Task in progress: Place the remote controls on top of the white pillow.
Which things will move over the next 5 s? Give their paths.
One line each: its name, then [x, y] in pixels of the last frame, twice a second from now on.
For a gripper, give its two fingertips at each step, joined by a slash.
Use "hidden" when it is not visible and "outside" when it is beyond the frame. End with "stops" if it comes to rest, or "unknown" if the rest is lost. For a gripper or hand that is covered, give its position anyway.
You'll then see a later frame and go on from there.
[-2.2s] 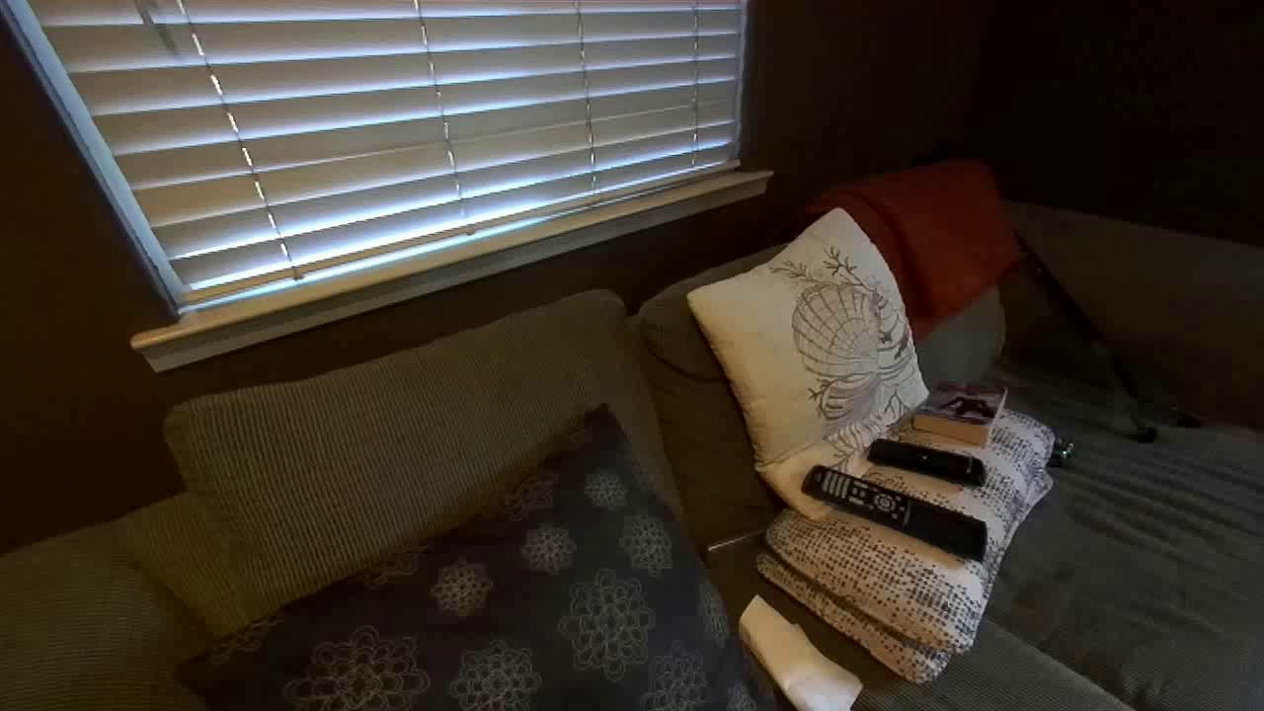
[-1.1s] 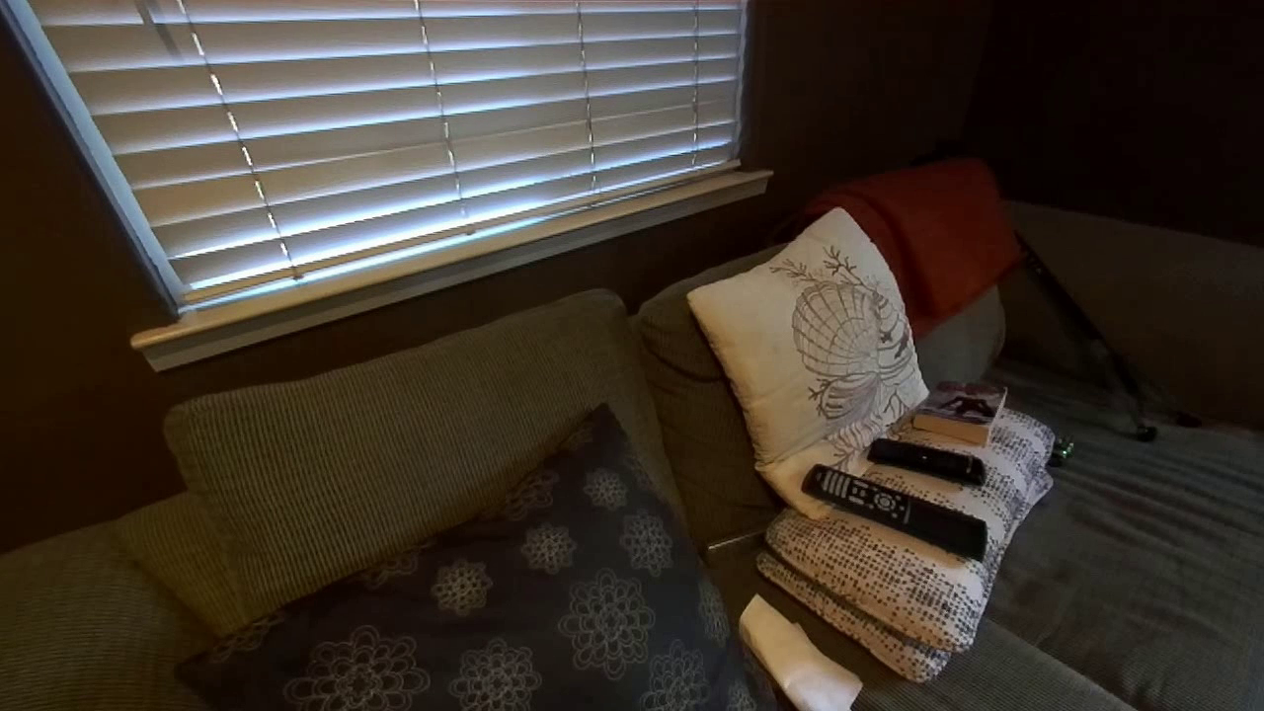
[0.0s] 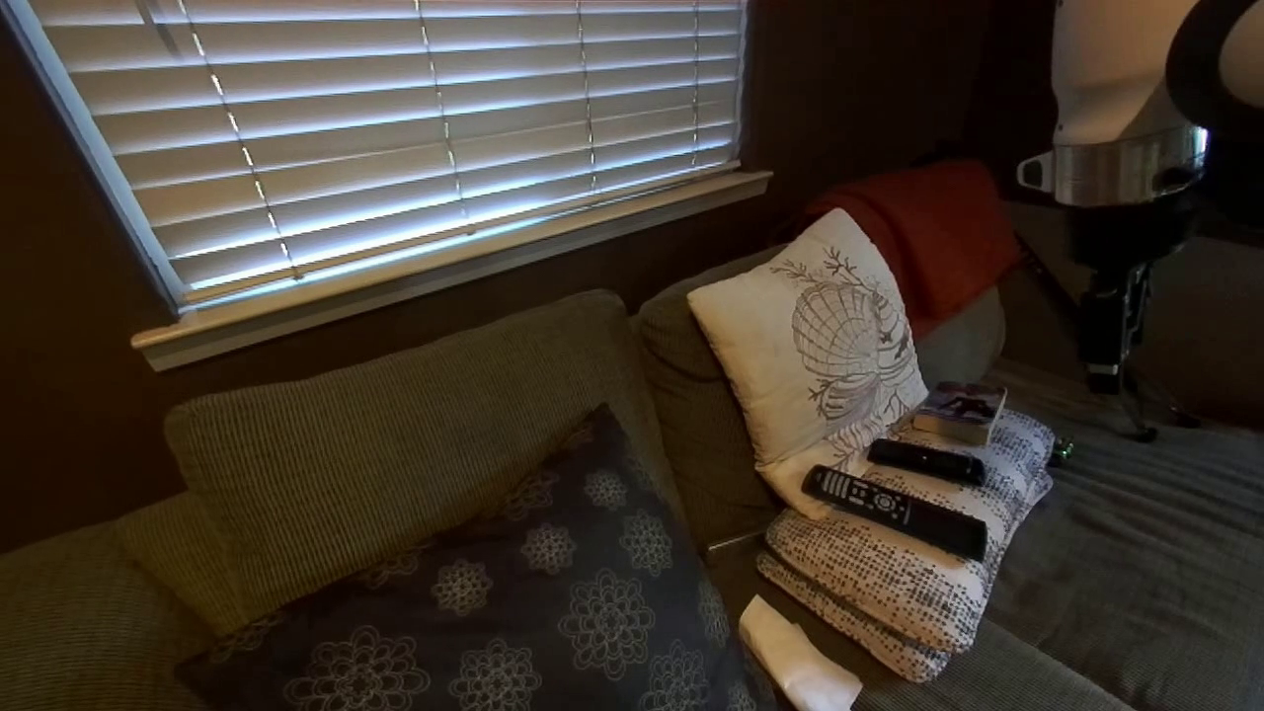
gripper: [1126, 341]/[1106, 387] [1088, 372]/[1074, 419] [1078, 382]/[1062, 429] [1015, 415]/[1000, 460] [957, 439]/[940, 481] [933, 461]/[918, 503] [917, 476]/[904, 519] [916, 479]/[903, 522] [909, 487]/[896, 531] [894, 498]/[883, 534] [889, 503]/[880, 531]

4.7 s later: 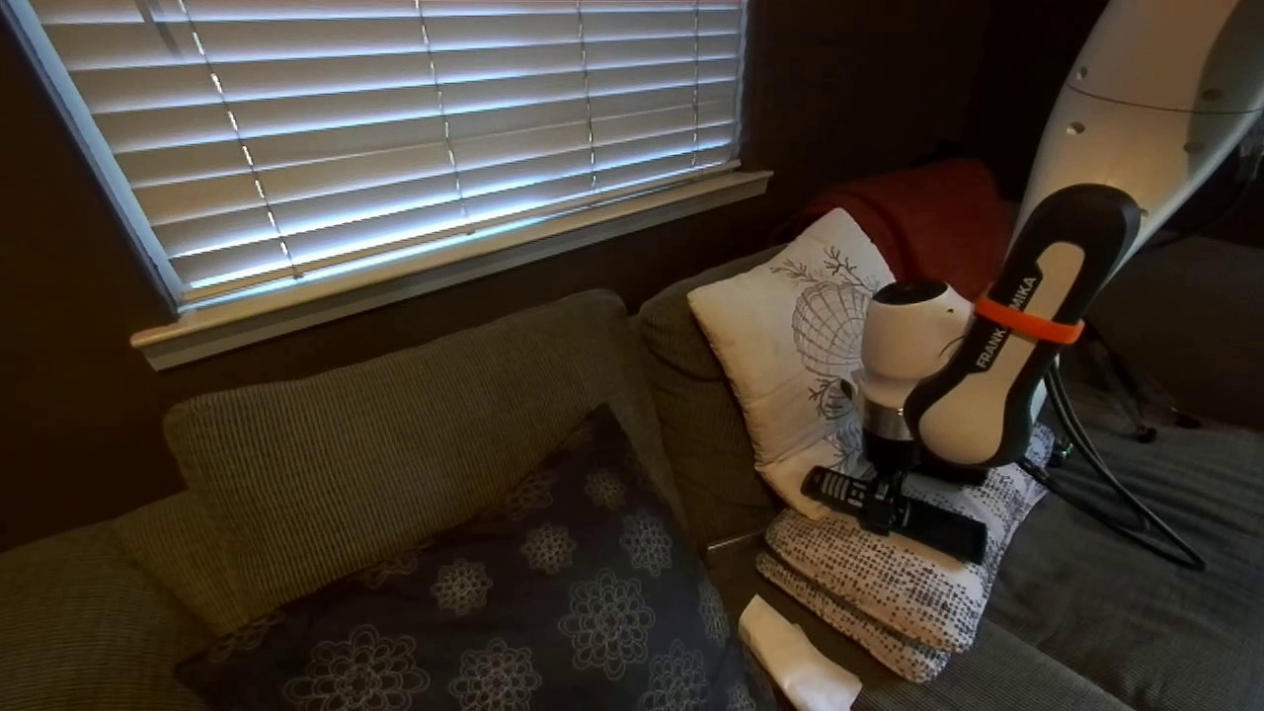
long black remote with grey buttons: [895, 513] [891, 510] [889, 490] [899, 443] [891, 366] [877, 293] [867, 277] [831, 250] [782, 219] [761, 226] [745, 235]
gripper: [890, 503]/[881, 531] [886, 499]/[877, 527] [885, 481]/[877, 509] [895, 438]/[889, 465] [886, 357]/[876, 379] [874, 292]/[860, 308] [873, 290]/[859, 306] [830, 239]/[810, 252] [784, 218]/[760, 228] [765, 224]/[741, 233] [750, 234]/[726, 243]

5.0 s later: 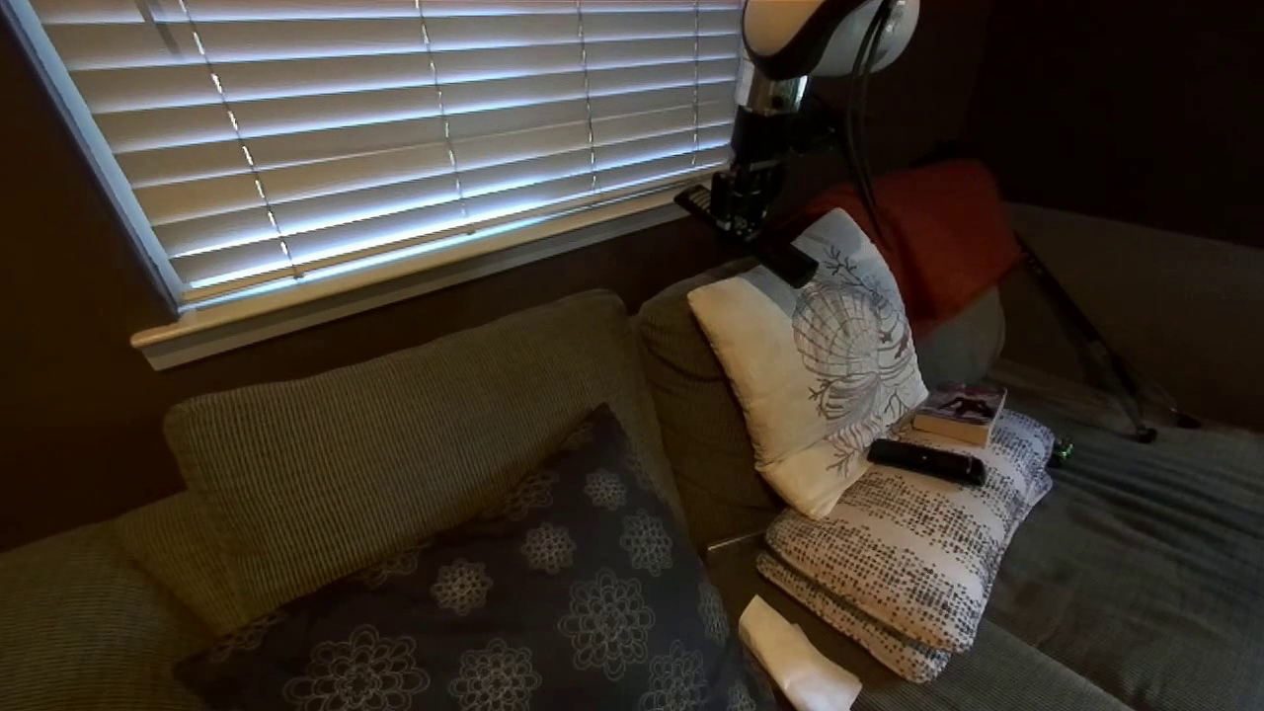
long black remote with grey buttons: [745, 235] [735, 248] [731, 267] [729, 272] [721, 277] stops
gripper: [750, 234]/[726, 243] [741, 247]/[717, 257] [737, 262]/[713, 273] [735, 268]/[712, 279] [741, 260]/[705, 278] [740, 259]/[704, 278] [739, 248]/[703, 266] [761, 242]/[727, 260] [767, 249]/[742, 264] [796, 261]/[776, 276] [852, 286]/[833, 304]

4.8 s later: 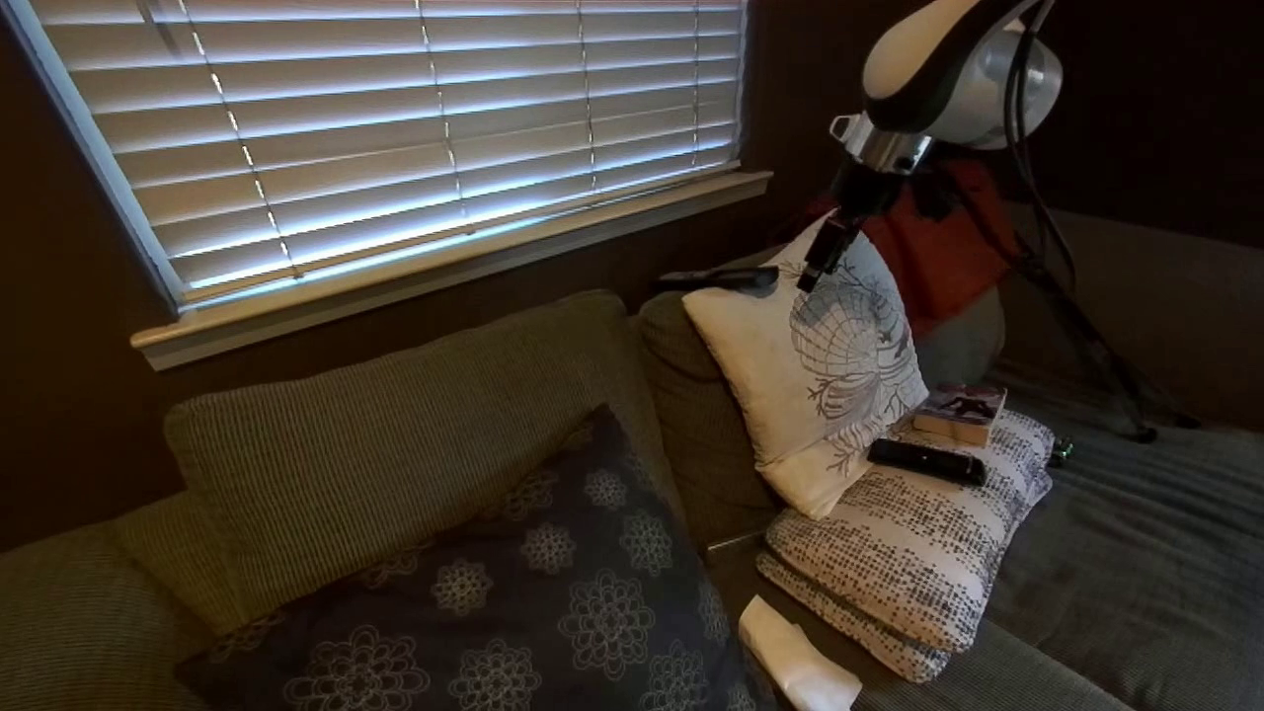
gripper: [824, 273]/[806, 290] [908, 311]/[887, 333] [997, 349]/[974, 374] [1012, 349]/[987, 373] [988, 373]/[957, 396] [985, 399]/[957, 423] [974, 414]/[950, 438] [963, 416]/[944, 444] [945, 437]/[931, 468] [935, 436]/[926, 467] [930, 449]/[924, 476]

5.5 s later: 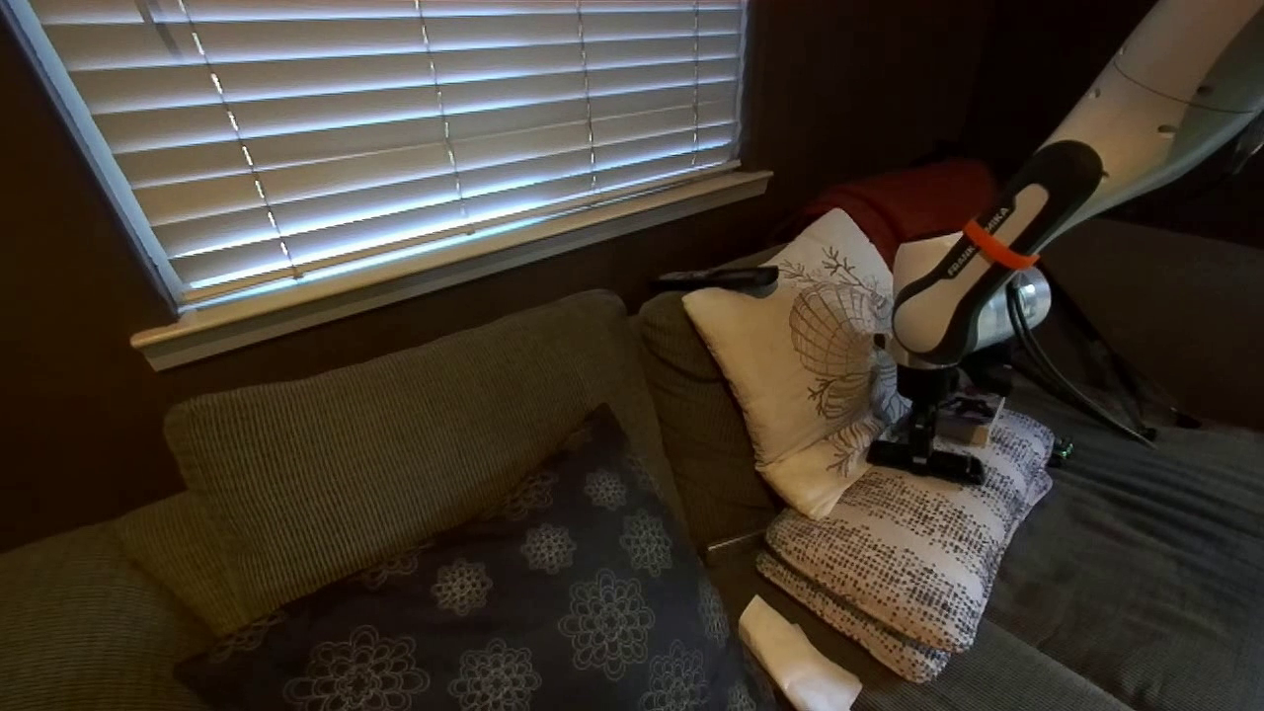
short black remote: [926, 462] [928, 459] [958, 438] [974, 391] [954, 289] [927, 234] [905, 201] [886, 180] [852, 176] [820, 205] [801, 224]
gripper: [926, 454]/[921, 473] [928, 452]/[925, 471] [957, 437]/[957, 456] [973, 383]/[972, 403] [958, 277]/[953, 296] [914, 205]/[904, 221] [913, 204]/[902, 219] [888, 165]/[877, 179] [856, 171]/[843, 183] [825, 202]/[812, 213] [806, 221]/[791, 231]

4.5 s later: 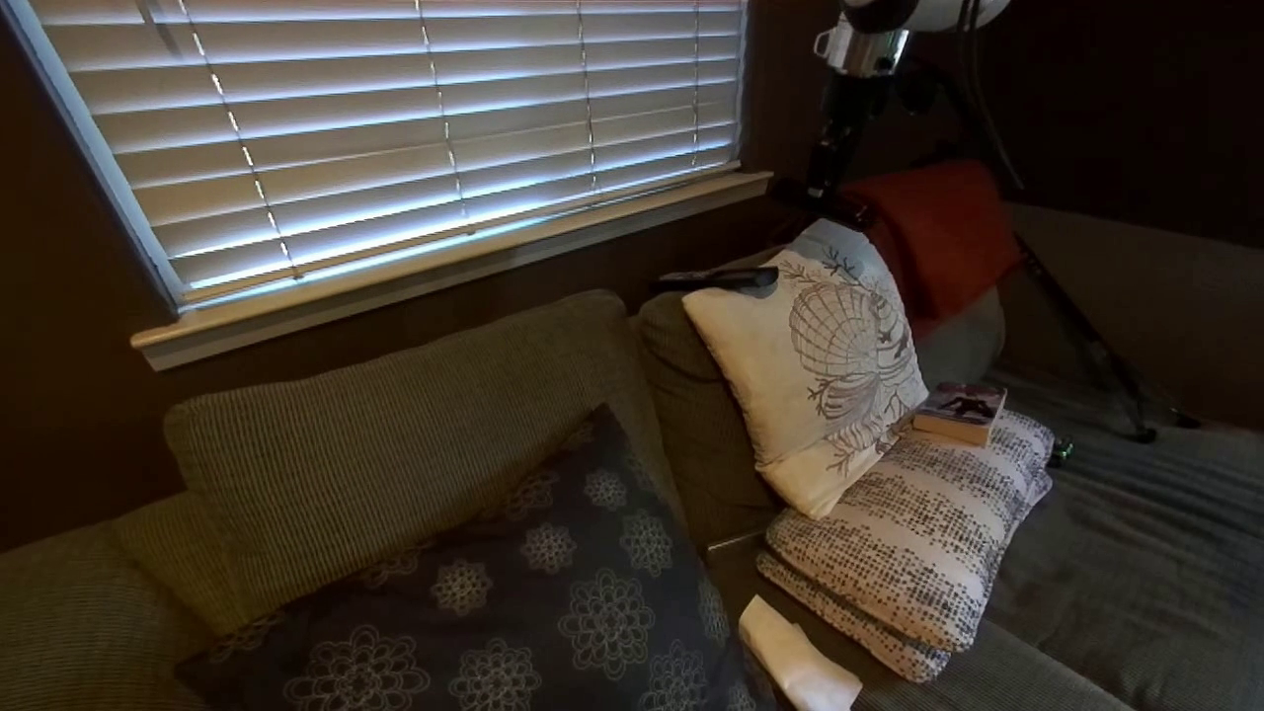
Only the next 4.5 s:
short black remote: [822, 203] [802, 223] [789, 240] [781, 252] [777, 256] [772, 258] [766, 261] stops
gripper: [827, 200]/[814, 211] [807, 220]/[793, 230] [794, 237]/[778, 248] [785, 246]/[768, 256] [780, 252]/[764, 263] [784, 244]/[760, 260] [786, 235]/[759, 253] [787, 204]/[760, 222] [810, 170]/[781, 185] [835, 162]/[805, 175]

